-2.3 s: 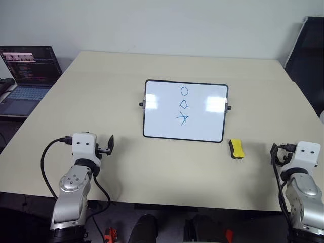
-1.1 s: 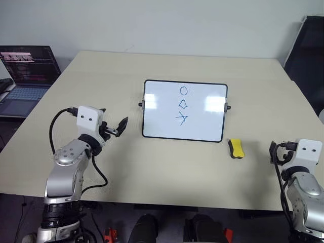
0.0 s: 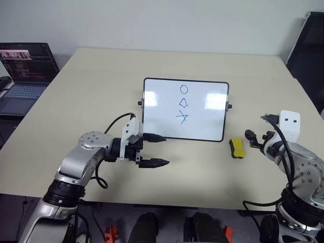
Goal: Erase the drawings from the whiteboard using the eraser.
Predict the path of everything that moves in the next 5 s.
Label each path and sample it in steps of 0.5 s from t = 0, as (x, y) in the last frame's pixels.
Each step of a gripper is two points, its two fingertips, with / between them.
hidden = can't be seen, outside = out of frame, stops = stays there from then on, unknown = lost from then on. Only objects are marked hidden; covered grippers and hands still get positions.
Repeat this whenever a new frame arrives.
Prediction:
yellow and black eraser: (236, 148) (236, 148) (236, 148) (236, 148) (236, 148) (238, 137) (240, 125) (229, 101) (204, 84) (192, 86) (189, 90)
left gripper: (167, 140)/(170, 162) (171, 136)/(172, 160) (172, 134)/(173, 158) (172, 132)/(174, 156) (171, 129)/(174, 153) (169, 120)/(175, 143) (167, 112)/(177, 133) (160, 108)/(174, 125) (150, 107)/(168, 121) (147, 101)/(167, 114) (146, 101)/(166, 114)
right gripper: (247, 132)/(271, 134) (238, 136)/(262, 137) (230, 141)/(254, 142) (228, 143)/(250, 143) (227, 143)/(248, 142) (229, 131)/(247, 130) (232, 120)/(247, 118) (221, 97)/(235, 94) (196, 82)/(209, 77) (184, 85)/(197, 79) (182, 89)/(194, 83)

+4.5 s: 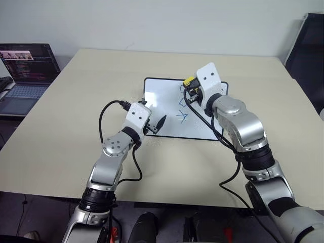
yellow and black eraser: (192, 86) (189, 90) (183, 91) (186, 90) (194, 94) (188, 94) (185, 92) (193, 94) (205, 96) (217, 104) (226, 114)
left gripper: (147, 101)/(167, 114) (146, 101)/(166, 114) (144, 101)/(164, 114) (144, 101)/(164, 113) (144, 100)/(164, 112) (144, 101)/(164, 113) (144, 102)/(164, 113) (145, 101)/(165, 113) (146, 100)/(166, 112) (145, 110)/(165, 122) (145, 118)/(165, 131)
right gripper: (184, 85)/(197, 79) (182, 89)/(194, 83) (176, 91)/(188, 84) (178, 90)/(190, 84) (186, 94)/(198, 87) (181, 95)/(192, 87) (178, 93)/(189, 86) (186, 95)/(198, 87) (197, 97)/(209, 89) (209, 102)/(222, 97) (217, 108)/(232, 106)

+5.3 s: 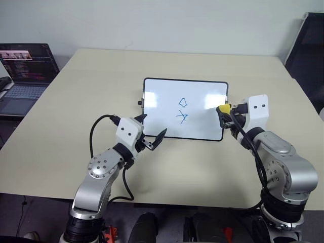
yellow and black eraser: (225, 115) (212, 110) (195, 103) (185, 101) (184, 107) (199, 107) (189, 105) (183, 102) (197, 101) (196, 104) (187, 104)
right gripper: (217, 109)/(232, 107) (204, 107)/(217, 102) (189, 105)/(198, 96) (180, 105)/(188, 95) (180, 110)/(187, 100) (194, 111)/(202, 101) (184, 109)/(192, 98) (178, 106)/(186, 96) (192, 104)/(200, 94) (192, 107)/(199, 97) (183, 107)/(190, 97)

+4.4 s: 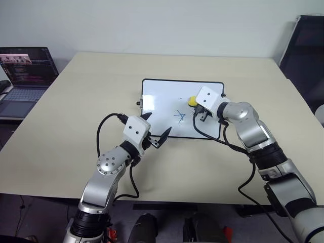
yellow and black eraser: (198, 104) (189, 104) (180, 104) (195, 113) (219, 130) (217, 131) (208, 120) (195, 114) (191, 119) (188, 125) (186, 122)
right gripper: (193, 107)/(201, 97) (185, 107)/(192, 97) (176, 107)/(183, 97) (189, 114)/(199, 106) (211, 125)/(224, 121) (209, 126)/(222, 123) (200, 117)/(212, 112) (187, 115)/(198, 108) (185, 121)/(195, 113) (182, 127)/(191, 118) (180, 125)/(189, 116)

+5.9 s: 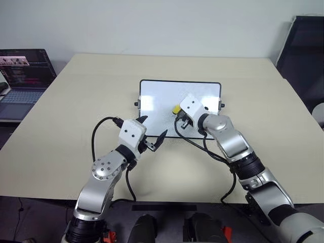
yellow and black eraser: (182, 113) (179, 117) (178, 117) (175, 125) (189, 123) (202, 120) (215, 121) (243, 136) (249, 148) (247, 148) (242, 146)
left gripper: (148, 116)/(168, 129) (147, 117)/(167, 130) (148, 116)/(167, 129) (147, 116)/(167, 130) (148, 115)/(167, 129) (148, 115)/(167, 129) (148, 115)/(167, 129) (163, 127)/(176, 146) (176, 141)/(180, 165) (183, 146)/(183, 172) (183, 147)/(182, 173)
right gripper: (176, 115)/(185, 106) (174, 120)/(183, 111) (173, 119)/(182, 110) (171, 128)/(179, 118) (183, 123)/(193, 116) (195, 117)/(208, 113) (207, 116)/(221, 113) (235, 129)/(249, 128) (241, 141)/(255, 140) (240, 142)/(254, 141) (235, 140)/(249, 139)

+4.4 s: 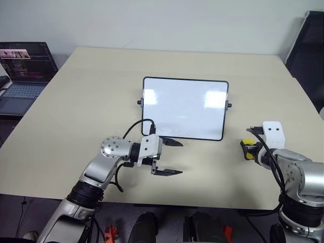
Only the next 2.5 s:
yellow and black eraser: (249, 149) (243, 146) (241, 146) stops
left gripper: (183, 145)/(183, 172) (183, 146)/(182, 173) (183, 146)/(183, 173) (184, 145)/(184, 172) (157, 133)/(166, 153) (111, 114)/(135, 122)
right gripper: (241, 142)/(255, 141) (236, 140)/(250, 139) (231, 140)/(251, 138) (231, 136)/(254, 135) (248, 130)/(273, 130) (274, 124)/(301, 126)

